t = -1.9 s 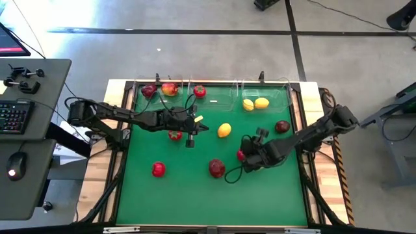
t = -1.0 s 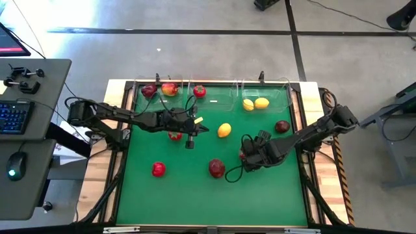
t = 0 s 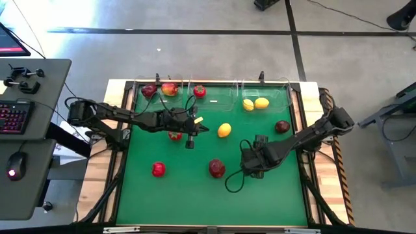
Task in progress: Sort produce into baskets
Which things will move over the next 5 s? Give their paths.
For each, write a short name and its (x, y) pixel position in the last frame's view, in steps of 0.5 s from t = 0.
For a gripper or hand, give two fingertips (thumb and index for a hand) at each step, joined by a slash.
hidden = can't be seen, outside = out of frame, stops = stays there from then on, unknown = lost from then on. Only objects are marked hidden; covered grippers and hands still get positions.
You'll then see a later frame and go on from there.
red tomato: hidden (254, 149) hidden hidden hidden hidden (225, 94) (216, 94) (208, 98) stops
robot's left gripper: (209, 130)/(209, 130) (209, 130)/(209, 130) (209, 130)/(209, 130) (209, 130)/(209, 130) (209, 130)/(209, 130) (208, 131)/(208, 131) (202, 126)/(202, 126) (196, 126)/(196, 126) stops
robot's right gripper: (252, 161)/(254, 149) (254, 156)/(262, 144) (253, 154)/(262, 143) (255, 156)/(264, 146) (257, 153)/(265, 145) (248, 137)/(256, 128) (227, 110)/(234, 102) (214, 90)/(220, 81) (211, 89)/(216, 80) (218, 89)/(218, 88) (231, 97)/(231, 97)

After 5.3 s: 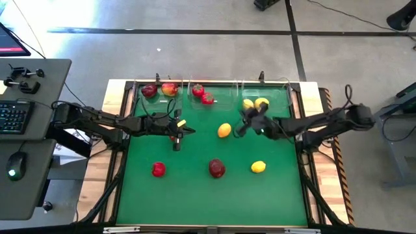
robot's left gripper: (195, 132)/(195, 132) (198, 134)/(198, 134) (213, 134)/(214, 135) (219, 129)/(221, 137) (217, 125)/(221, 135) (222, 126)/(226, 136) (221, 127)/(226, 137) (223, 130)/(226, 141) (224, 131)/(226, 140) stops
robot's right gripper: (239, 111)/(239, 111) (247, 120)/(247, 120) (247, 120)/(247, 120) (246, 122)/(246, 122) (245, 122)/(245, 122) (245, 123)/(245, 123) (245, 123)/(245, 123) (242, 127)/(242, 127) (237, 131)/(237, 131) (232, 138)/(233, 128) (231, 138)/(232, 127)

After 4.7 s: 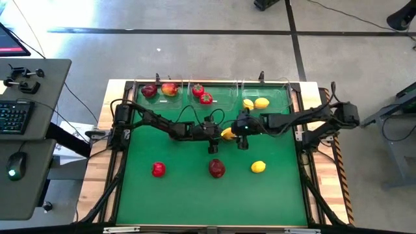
yellow lemon: (229, 134) (229, 134) (233, 126) (239, 111) (248, 95) (255, 86) (253, 87) (252, 88) (250, 91) stops
robot's left gripper: (223, 131)/(224, 138) (223, 131)/(224, 138) (222, 130)/(223, 137) (215, 121)/(217, 128) (211, 122)/(213, 128) stops
robot's right gripper: (231, 137)/(231, 126) (231, 140)/(231, 130) (230, 140)/(230, 131) (233, 130)/(235, 121) (245, 92)/(253, 89) (248, 90)/(256, 90) (247, 93)/(254, 93) (245, 92)/(253, 92) (245, 92)/(254, 92) (252, 85)/(261, 84) (259, 95)/(260, 95)

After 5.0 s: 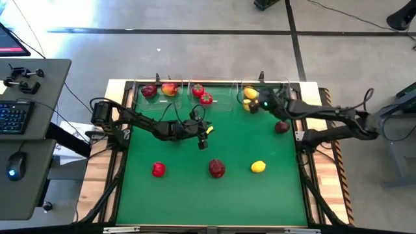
red tomato: hidden hidden (175, 134) (175, 134) (175, 134) (176, 133) (176, 132) (178, 128) (188, 110) (200, 96) (211, 90)
robot's left gripper: (212, 124)/(214, 130) (214, 134)/(214, 134) (192, 139)/(192, 139) (175, 138)/(174, 142) (174, 136)/(173, 141) (173, 135)/(172, 138) (173, 135)/(173, 135) (176, 130)/(176, 130) (183, 113)/(183, 113) (195, 85)/(195, 85) (212, 81)/(212, 81)
robot's right gripper: (259, 95)/(260, 95) (254, 106)/(254, 106) (252, 114)/(252, 114) stops

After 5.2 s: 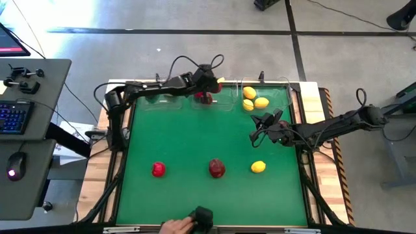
human hand: (194, 224)/(191, 218) (192, 217)/(190, 212) (192, 213)/(190, 207) (190, 216)/(189, 210) (186, 226)/(183, 219) (183, 231)/(179, 225) outside outside outside outside outside
robot's left gripper: (214, 81)/(214, 81) (213, 82)/(213, 82) (213, 82)/(213, 82) (212, 83)/(212, 83) (212, 80)/(212, 84) (204, 89)/(205, 92) (198, 115)/(199, 118) (199, 132)/(199, 135) (199, 141)/(198, 144) (205, 151)/(204, 154) (210, 156)/(209, 158)
robot's right gripper: (251, 116)/(251, 116) (251, 116)/(251, 116) (251, 116)/(251, 116) (251, 116)/(251, 116) (250, 117)/(250, 117) (250, 117)/(250, 117) (245, 124)/(245, 124) (235, 155)/(234, 151) (226, 172)/(226, 172) (222, 162)/(222, 162) (223, 170)/(223, 166)

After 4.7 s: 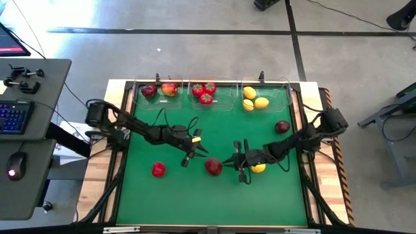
dark red apple: (213, 166) (213, 166) (213, 167) (214, 167) (214, 167) (213, 164) (213, 164) (213, 164) (213, 163) (210, 159) (204, 152)
robot's left gripper: (208, 154)/(207, 157) (210, 156)/(209, 159) (207, 158)/(206, 161) (208, 155)/(204, 164) (208, 156)/(204, 164) (208, 156)/(203, 165) (211, 156)/(205, 166) (210, 156)/(204, 166) (210, 157)/(205, 165) (207, 151)/(203, 159) (202, 143)/(198, 151)
robot's right gripper: (223, 165)/(223, 163) (221, 170)/(221, 167) (220, 166)/(220, 160) (221, 169)/(221, 162) (219, 175)/(219, 175) (220, 167)/(220, 167) stops

